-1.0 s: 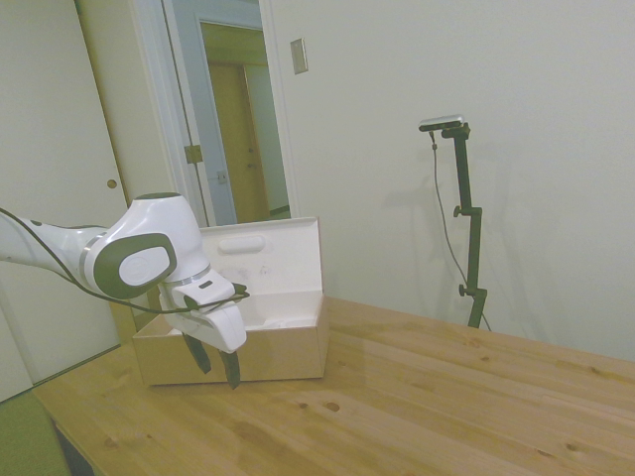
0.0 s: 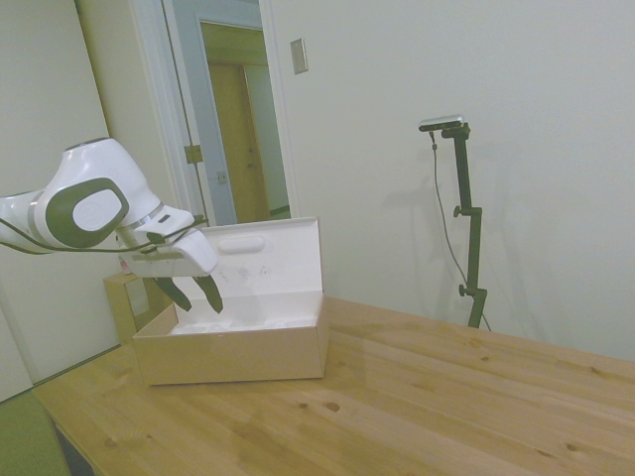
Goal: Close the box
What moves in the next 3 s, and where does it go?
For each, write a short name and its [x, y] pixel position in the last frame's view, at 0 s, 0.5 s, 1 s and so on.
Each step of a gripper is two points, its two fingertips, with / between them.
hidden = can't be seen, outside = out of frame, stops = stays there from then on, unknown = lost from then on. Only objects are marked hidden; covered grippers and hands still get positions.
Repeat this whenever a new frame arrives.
gripper: [218, 313]/[189, 311] [217, 260]/[187, 267] [214, 218]/[187, 228] [219, 199]/[195, 211] [237, 205]/[214, 217] [254, 217]/[232, 229] [261, 236]/[237, 246]

